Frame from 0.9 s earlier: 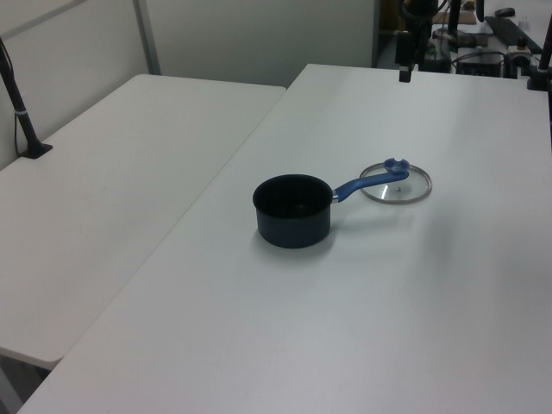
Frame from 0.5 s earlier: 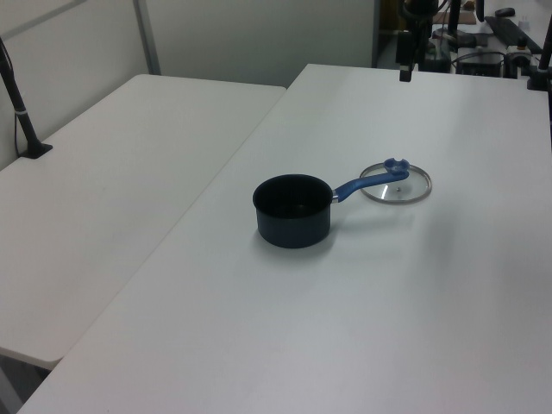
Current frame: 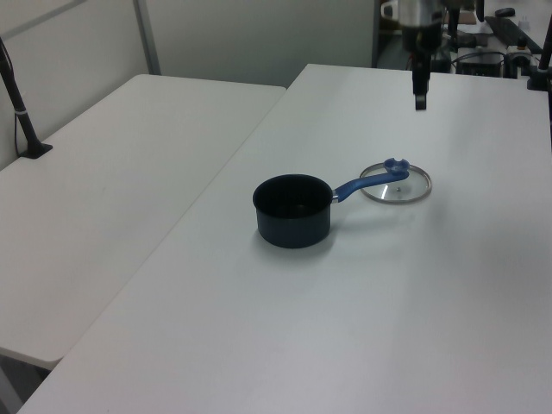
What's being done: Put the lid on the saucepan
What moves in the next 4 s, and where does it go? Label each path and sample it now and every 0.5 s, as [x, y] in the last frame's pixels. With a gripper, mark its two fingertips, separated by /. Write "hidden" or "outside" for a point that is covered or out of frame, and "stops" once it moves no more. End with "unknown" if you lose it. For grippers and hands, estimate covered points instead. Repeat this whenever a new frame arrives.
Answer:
glass lid with blue knob: [396, 182] [396, 182] [394, 179] [376, 165] [332, 146] [297, 169] [290, 181] [292, 193] [292, 193]
gripper: [424, 93]/[421, 110] [412, 146]/[411, 164] [401, 165]/[400, 180] [385, 146]/[383, 158] [344, 114]/[338, 126] [302, 158]/[294, 172] [301, 168]/[294, 182] [303, 172]/[294, 189] [324, 148]/[312, 169]

